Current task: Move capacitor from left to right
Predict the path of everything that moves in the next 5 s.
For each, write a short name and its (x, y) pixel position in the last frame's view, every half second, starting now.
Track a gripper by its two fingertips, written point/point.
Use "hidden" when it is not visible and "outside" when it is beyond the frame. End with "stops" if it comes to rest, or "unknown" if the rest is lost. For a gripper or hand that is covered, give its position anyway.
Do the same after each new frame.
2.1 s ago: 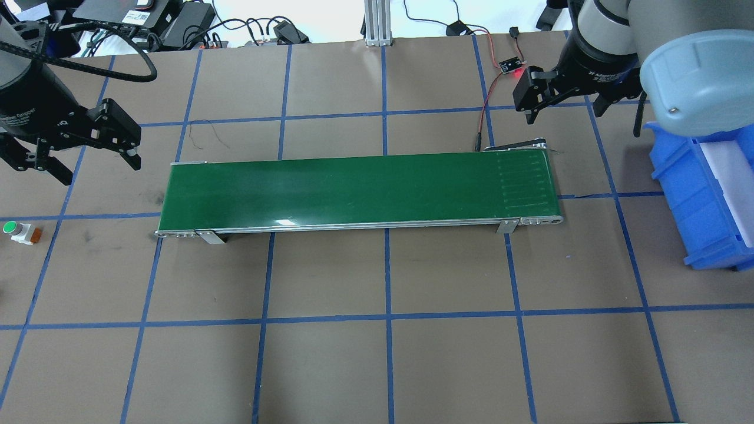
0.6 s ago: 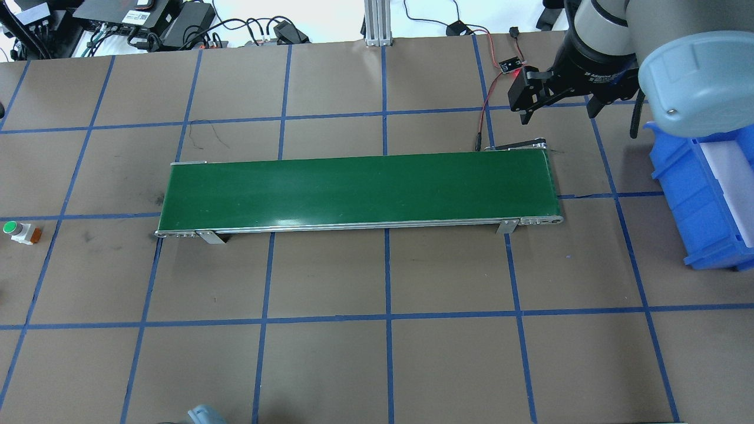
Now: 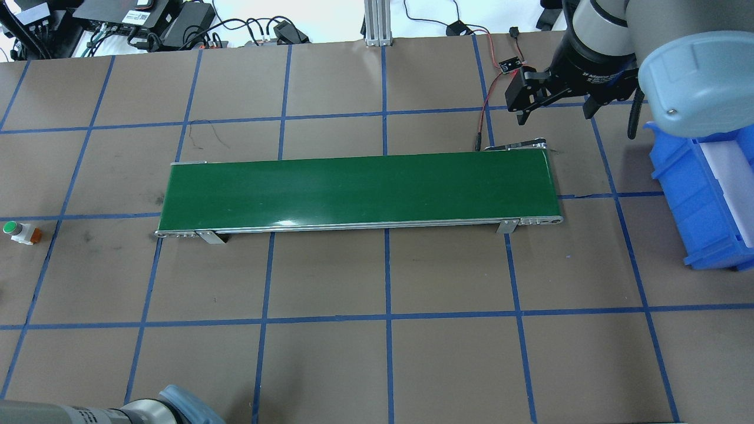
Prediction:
small dark cylindrical capacitor: hidden hidden hidden hidden hidden hidden (0, 267) (0, 267) hidden (57, 212) (88, 206)
robot's left gripper: outside outside outside outside outside outside outside outside outside (14, 224)/(34, 220) (86, 204)/(105, 200)

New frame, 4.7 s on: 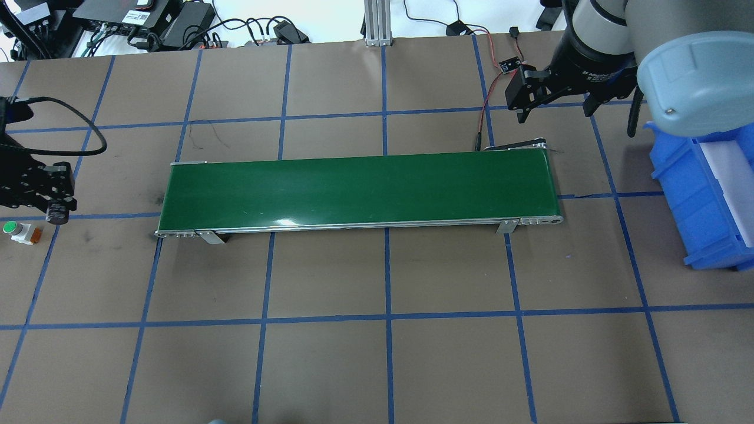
small dark cylindrical capacitor: (57, 212) (105, 203) (141, 201) (163, 193) (185, 186) (205, 187) (213, 186) (215, 185) (227, 184) (245, 184) (262, 183)
robot's left gripper: (53, 211)/(72, 207) (99, 203)/(118, 198) (135, 203)/(154, 199) (159, 202)/(177, 199) (180, 185)/(196, 185) (201, 187)/(217, 188) (208, 186)/(223, 187) (209, 185)/(225, 187) (203, 181)/(231, 183) (184, 157)/(229, 159) (154, 104)/(204, 109)

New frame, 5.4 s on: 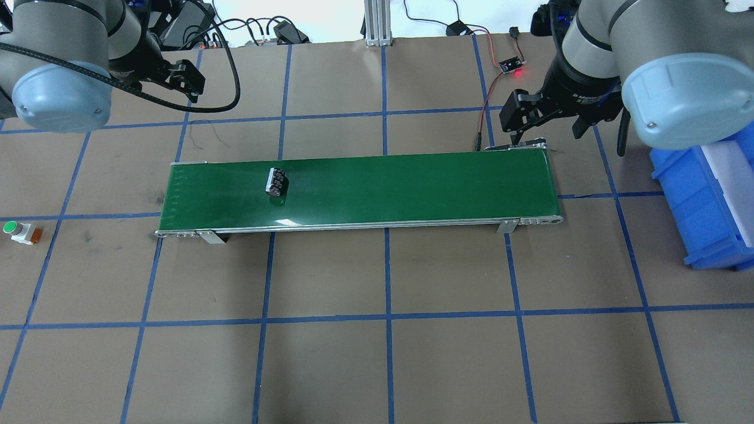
small dark cylindrical capacitor: (276, 183) (295, 181) (315, 181) (333, 180) (351, 179) (369, 178) (387, 177) (404, 176) (421, 175) (439, 175) (456, 175)
robot's left gripper: (141, 91)/(193, 98) (94, 82)/(155, 90) (124, 101)/(182, 101) (151, 122)/(206, 118) (149, 145)/(205, 142) (138, 148)/(195, 147) (135, 164)/(194, 162) stops
robot's right gripper: (517, 139)/(575, 134) (498, 154)/(551, 152) (481, 156)/(529, 157) (473, 159)/(518, 160) (468, 165)/(511, 168) (457, 164)/(499, 169) (457, 174)/(498, 179) (455, 175)/(495, 180) stops

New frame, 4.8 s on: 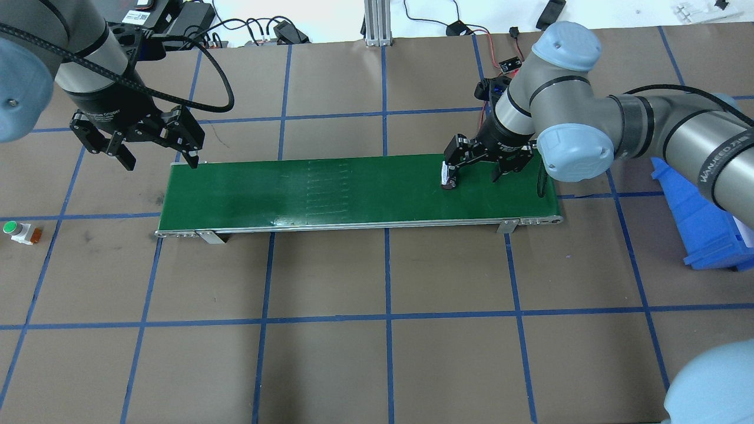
small dark cylindrical capacitor: (449, 175) (467, 175) (480, 175) (491, 170) (551, 151) (657, 142) hidden hidden (741, 186) (729, 183) (722, 177)
robot's right gripper: (454, 175)/(493, 179) (453, 170)/(491, 176) (461, 177)/(488, 182) (474, 178)/(491, 181) (538, 149)/(556, 149) (651, 144)/(671, 141) (744, 158)/outside outside (741, 196)/outside (720, 199)/(736, 198) (719, 185)/(736, 184)

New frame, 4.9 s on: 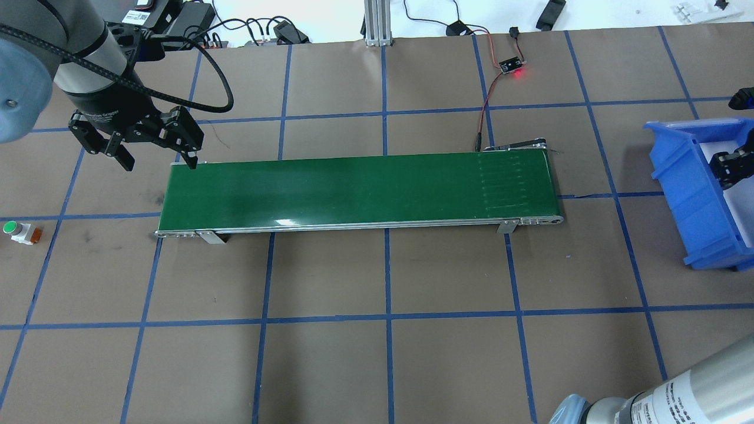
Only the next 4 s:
robot's right gripper: (719, 187)/(735, 186) (720, 175)/(749, 172) outside outside (734, 112)/outside (626, 98)/(697, 99) (569, 103)/(637, 105) (545, 109)/(613, 110) (542, 108)/(609, 111)

